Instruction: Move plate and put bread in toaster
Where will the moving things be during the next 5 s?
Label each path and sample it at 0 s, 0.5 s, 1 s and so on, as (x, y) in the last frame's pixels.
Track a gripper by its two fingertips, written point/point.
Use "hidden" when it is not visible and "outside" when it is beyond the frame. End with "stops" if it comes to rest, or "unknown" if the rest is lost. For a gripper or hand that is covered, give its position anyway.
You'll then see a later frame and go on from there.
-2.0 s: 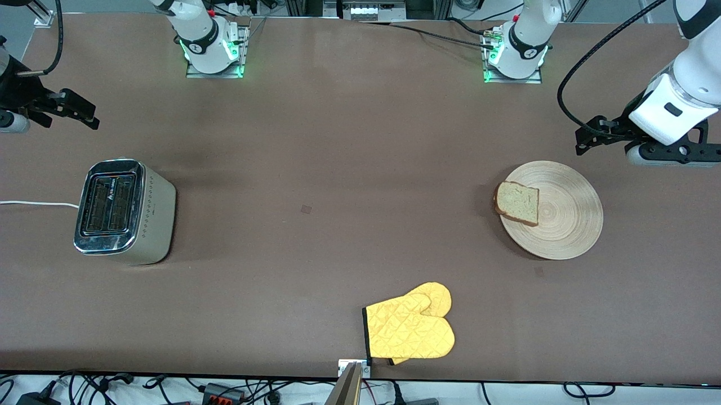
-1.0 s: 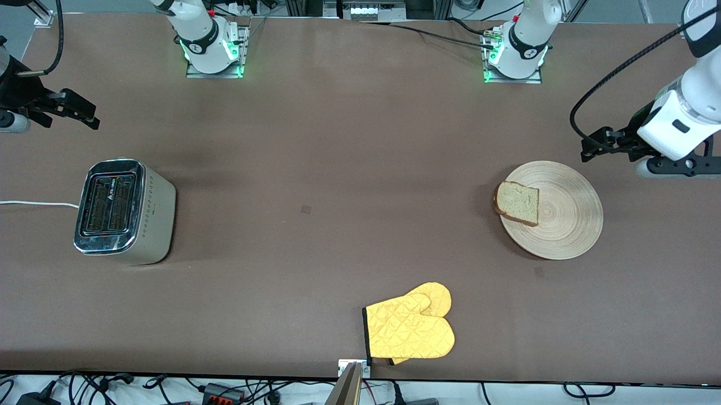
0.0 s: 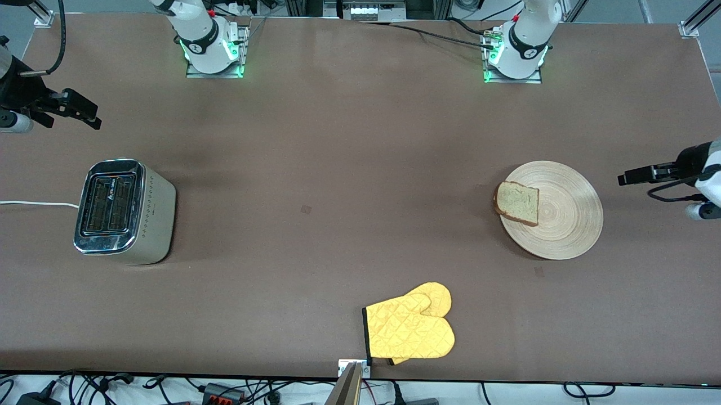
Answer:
round wooden plate: (551, 209) (551, 209) (551, 209) (551, 209) (551, 209) (551, 210) (539, 209) (487, 197) (415, 213) (378, 206) (368, 204)
slice of bread: (517, 202) (517, 202) (517, 202) (517, 202) (517, 202) (517, 205) (504, 202) (456, 180) (383, 203) (347, 198) (338, 196)
robot's left gripper: (620, 181)/(656, 177) (631, 189)/(648, 192) (625, 191)/(628, 198) (600, 198)/(599, 203) (589, 201)/(590, 204) (585, 203)/(585, 203) (576, 203)/(576, 204) (527, 202)/(527, 203) (450, 208)/(451, 209) (409, 199)/(410, 200) (410, 202)/(416, 205)
robot's right gripper: (54, 124)/(97, 126) (55, 124)/(98, 126) (55, 124)/(99, 126) (57, 125)/(100, 127) (57, 126)/(100, 127) (57, 126)/(100, 127) (58, 126)/(101, 128) (61, 135)/(104, 137) (95, 150)/(135, 149) (151, 169)/(185, 166) (196, 185)/(228, 179)

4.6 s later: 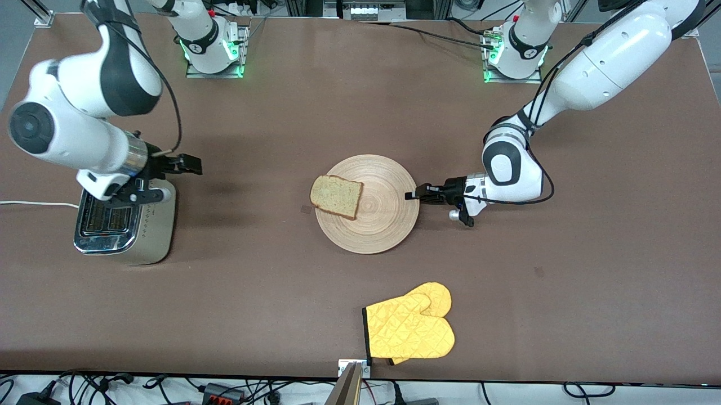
slice of bread: (337, 197) (338, 196) (339, 196) (339, 196) (339, 196) (339, 196) (340, 200) (293, 202) (217, 204) (176, 201) (138, 198)
robot's left gripper: (405, 198)/(406, 199) (416, 205)/(424, 210) (477, 199)/(491, 219) (551, 195)/(570, 223) (555, 189)/(586, 213) (508, 183)/(548, 189) (525, 187)/(564, 187) (579, 191)/(622, 192) (610, 179)/(656, 177) (613, 157)/(657, 156) (608, 149)/(652, 149)
robot's right gripper: (163, 175)/(197, 171) (209, 188)/(240, 183) (261, 192)/(287, 190) (297, 186)/(322, 188) (302, 187)/(326, 190) (309, 190)/(322, 192) (317, 193)/(319, 194) (288, 196)/(290, 196) (192, 195)/(195, 195) (111, 190)/(115, 191) (59, 185)/(63, 185)

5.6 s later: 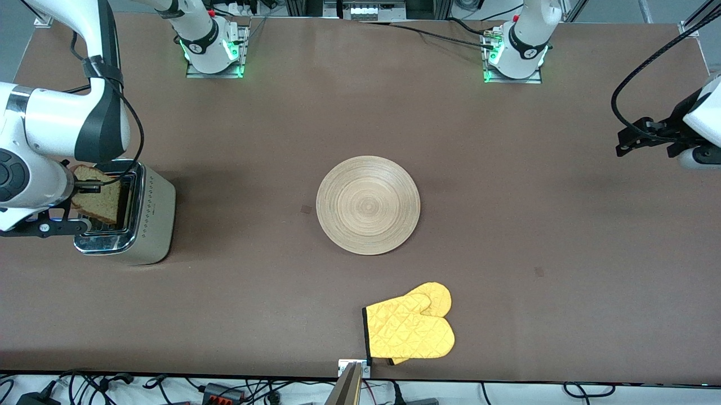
slice of bread: (96, 195) (101, 196) (105, 197) (107, 198) (113, 203) stops
robot's right gripper: (70, 187)/(74, 187) (75, 188)/(80, 188) (81, 188)/(85, 188) (84, 190)/(88, 190) (77, 194)/(109, 195) (61, 195)/(107, 196) (59, 193)/(104, 195) (56, 192)/(100, 193) (37, 184)/(80, 185) (48, 170)/(90, 172) (50, 150)/(93, 152)

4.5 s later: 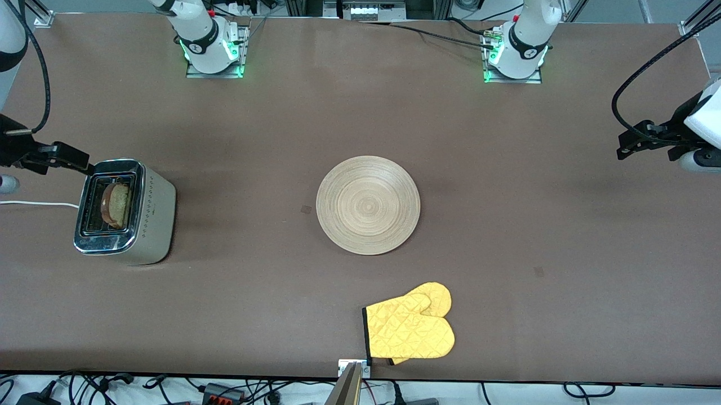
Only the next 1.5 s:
robot's right gripper: (48, 170)/(90, 171) (50, 150)/(93, 151) (50, 140)/(94, 141) (52, 141)/(95, 141)

